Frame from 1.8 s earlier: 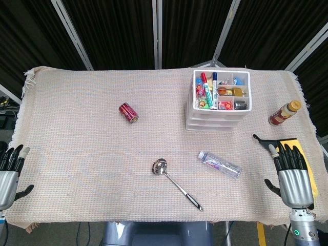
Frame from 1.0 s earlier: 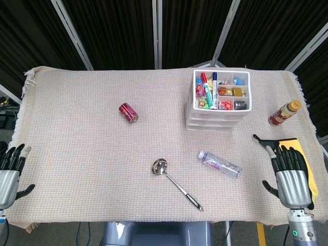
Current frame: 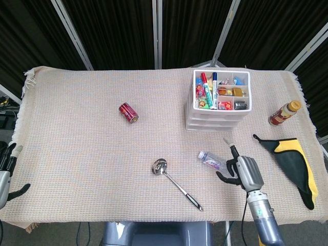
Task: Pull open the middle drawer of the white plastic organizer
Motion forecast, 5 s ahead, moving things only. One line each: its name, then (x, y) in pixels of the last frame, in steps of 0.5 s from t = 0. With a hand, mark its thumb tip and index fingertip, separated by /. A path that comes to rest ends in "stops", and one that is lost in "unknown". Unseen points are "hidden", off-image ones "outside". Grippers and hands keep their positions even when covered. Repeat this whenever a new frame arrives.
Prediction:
white plastic organizer: (218, 100) (218, 100) (218, 100) (218, 100) (218, 100) (217, 100) (216, 101) (216, 102) (215, 104) (213, 110) (213, 110)
clear plastic drawer: (215, 111) (215, 111) (215, 111) (215, 111) (215, 111) (215, 111) (214, 112) (214, 117) (213, 123) (210, 132) (210, 131)
small white item with black loop: hidden hidden hidden hidden hidden hidden hidden (222, 121) (221, 126) (216, 137) (217, 137)
right robot hand: (217, 172)/(224, 138) (199, 166)/(208, 135) (197, 151)/(210, 125) (198, 142)/(211, 119) (199, 137)/(213, 119) (199, 134)/(213, 120) (199, 136)/(212, 122) (199, 142)/(211, 127) (199, 151)/(209, 134) (195, 165)/(198, 146) (199, 168)/(204, 144)

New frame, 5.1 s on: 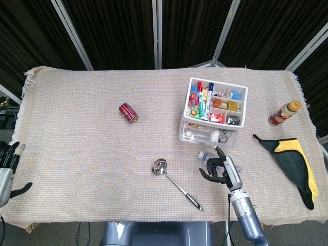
clear plastic drawer: (210, 131) (210, 131) (210, 131) (210, 132) (210, 137) (210, 142) (209, 148) (208, 145) stops
small white item with black loop: (217, 136) (217, 136) (217, 136) (217, 137) (217, 141) (217, 148) (217, 154) stops
left robot hand: (32, 183)/(25, 145) (30, 182)/(23, 144) (28, 183)/(18, 144) stops
right robot hand: (200, 169)/(206, 143) (203, 169)/(209, 142) (211, 159)/(213, 134) (213, 155)/(215, 137) (215, 158)/(216, 143) (215, 167)/(216, 151) (214, 175)/(217, 158) (210, 180)/(216, 158) (210, 166)/(215, 140) (215, 152)/(215, 132) (220, 152)/(219, 142)

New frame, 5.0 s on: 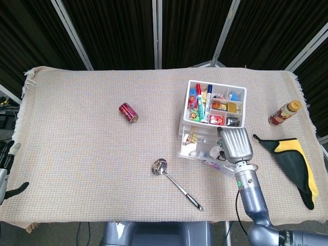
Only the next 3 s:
small white item with black loop: (217, 153) (216, 153) (213, 152) (209, 150) (219, 143) (252, 136) (260, 145)
right robot hand: (220, 152)/(219, 142) (219, 156)/(218, 145) (216, 155)/(215, 146) (212, 154)/(208, 144) (223, 148)/(218, 140) (258, 142)/(257, 133) (273, 149)/(281, 128)

